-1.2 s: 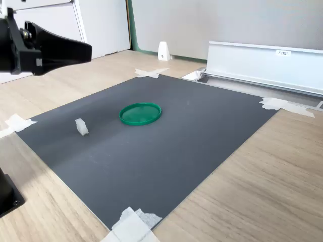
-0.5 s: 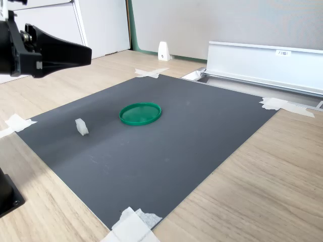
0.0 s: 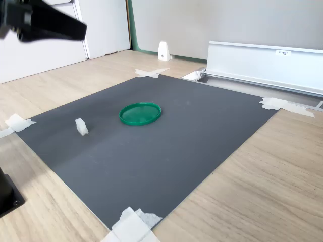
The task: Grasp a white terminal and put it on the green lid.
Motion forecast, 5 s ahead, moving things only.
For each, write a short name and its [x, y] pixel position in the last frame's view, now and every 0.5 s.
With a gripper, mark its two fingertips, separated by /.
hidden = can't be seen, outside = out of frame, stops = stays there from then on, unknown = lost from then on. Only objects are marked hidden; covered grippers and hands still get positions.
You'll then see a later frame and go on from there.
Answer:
gripper: [84, 29]/[84, 29] [97, 23]/[97, 23] [72, 50]/[72, 50] [59, 60]/[75, 54] [64, 48]/[84, 41] [41, 55]/[80, 42] [20, 74]/[61, 61] [47, 104]/[81, 86] [56, 114]/[89, 99] [60, 128]/[91, 112] [64, 132]/[95, 117]

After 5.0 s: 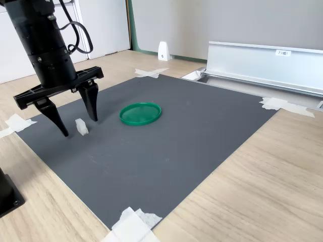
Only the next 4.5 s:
white terminal: [82, 127] [81, 127] [89, 96] [121, 83] [136, 88] [137, 102] [138, 113] stops
gripper: [64, 132]/[95, 117] [74, 131]/[88, 124] [86, 101]/[90, 99] [117, 70]/[122, 69] [136, 100]/[140, 98] [127, 111]/[148, 101] [141, 50]/[158, 36] outside outside [88, 35]/[88, 35]

